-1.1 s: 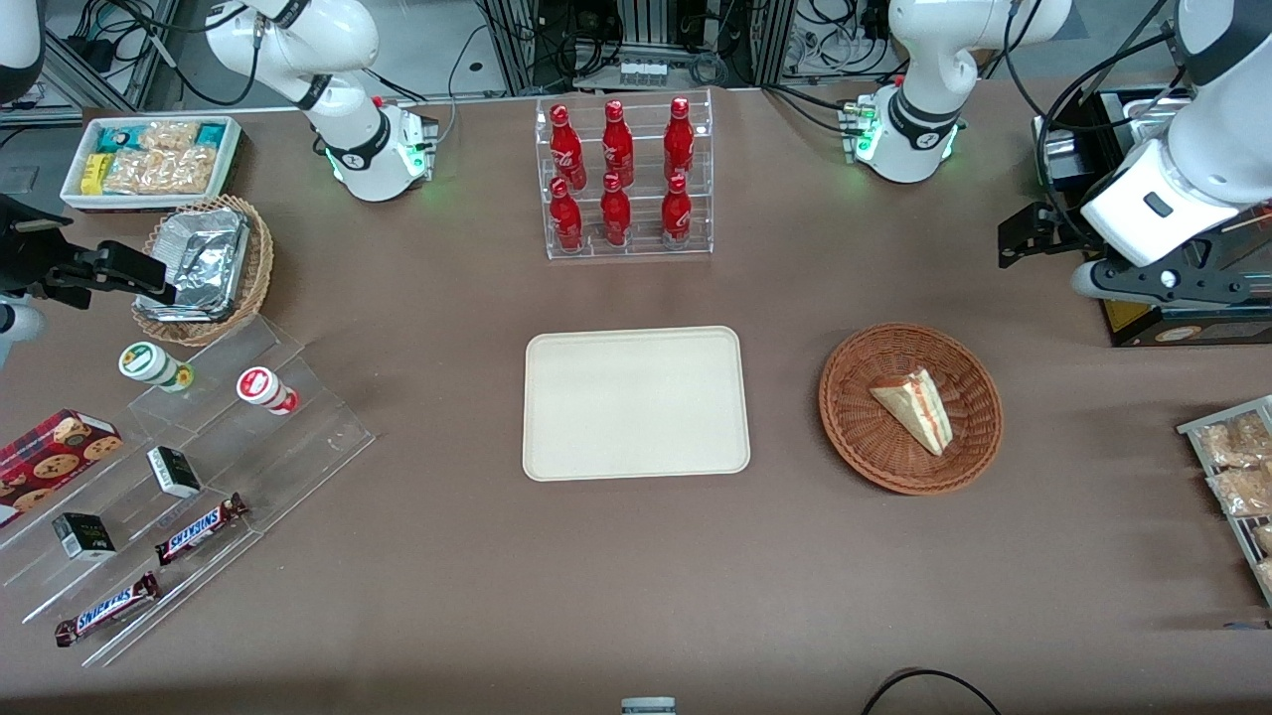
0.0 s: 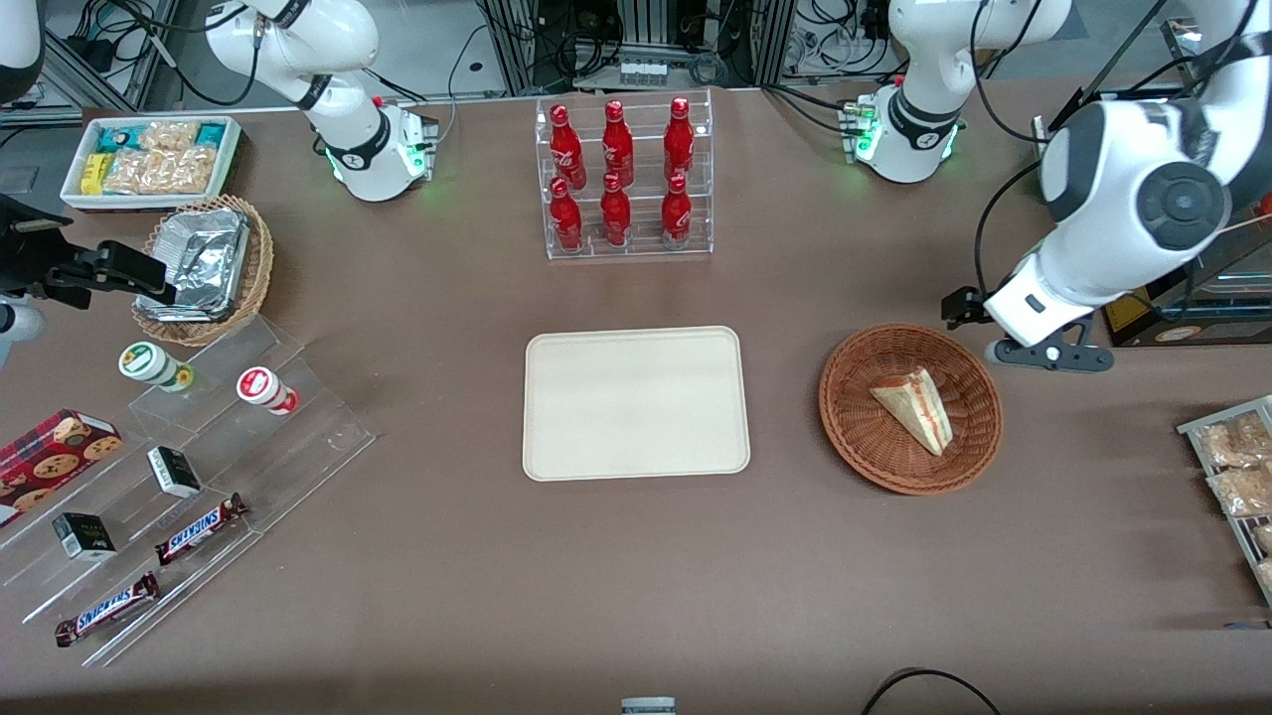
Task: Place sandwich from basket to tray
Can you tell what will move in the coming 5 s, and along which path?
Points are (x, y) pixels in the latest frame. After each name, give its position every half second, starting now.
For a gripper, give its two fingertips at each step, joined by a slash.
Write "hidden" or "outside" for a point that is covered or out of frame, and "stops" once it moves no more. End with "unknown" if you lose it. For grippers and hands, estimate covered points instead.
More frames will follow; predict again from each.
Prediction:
triangular sandwich: (914, 409) (914, 409) (914, 409) (914, 409) (914, 409) (913, 410) (906, 413) (779, 429) (674, 418) (642, 406) (638, 406)
right gripper: (948, 324)/(946, 302) (944, 355)/(939, 336) (939, 386)/(933, 370) (930, 409)/(922, 396) (915, 415)/(906, 403) (910, 414)/(900, 400) (906, 409)/(894, 396) (785, 423)/(763, 411) (684, 416)/(662, 414) (652, 406)/(631, 406) (649, 405)/(626, 405)

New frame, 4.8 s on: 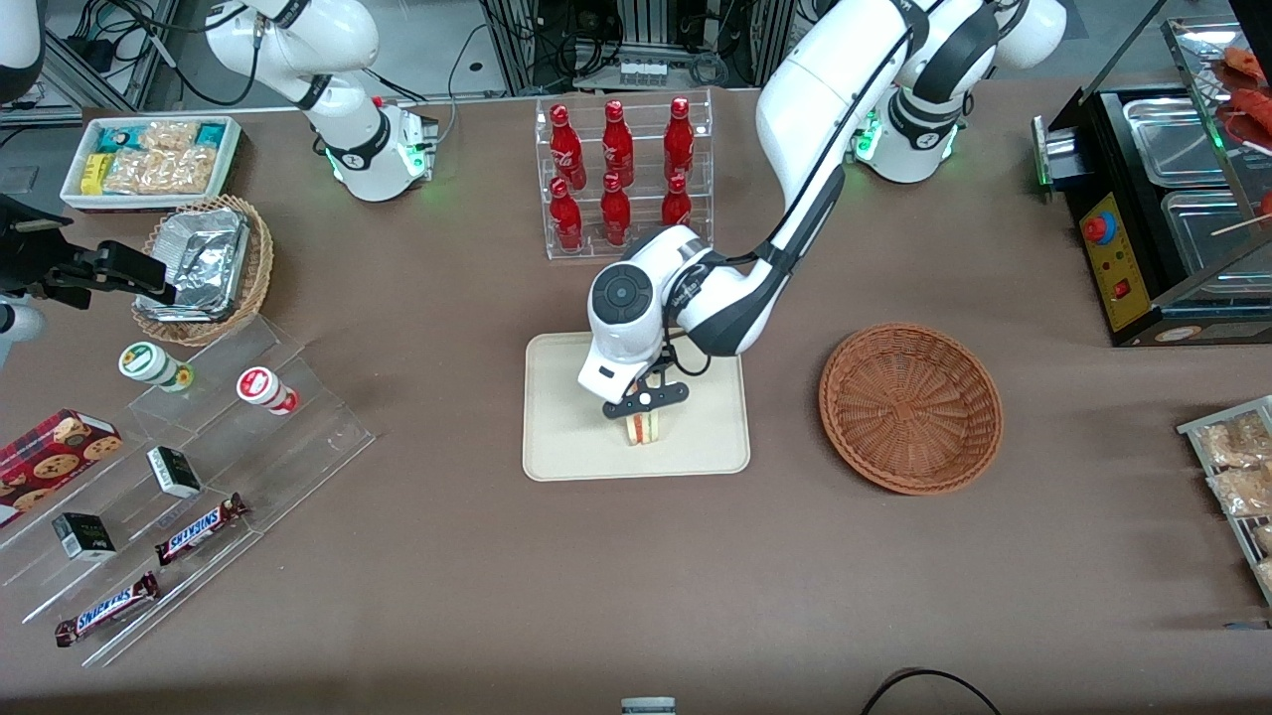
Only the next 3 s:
right gripper: (650, 405)/(628, 405) (648, 405)/(622, 405) (672, 407)/(653, 399) (697, 408)/(686, 393) (762, 395)/(757, 374) (886, 360)/(881, 337) (988, 332)/(984, 306)

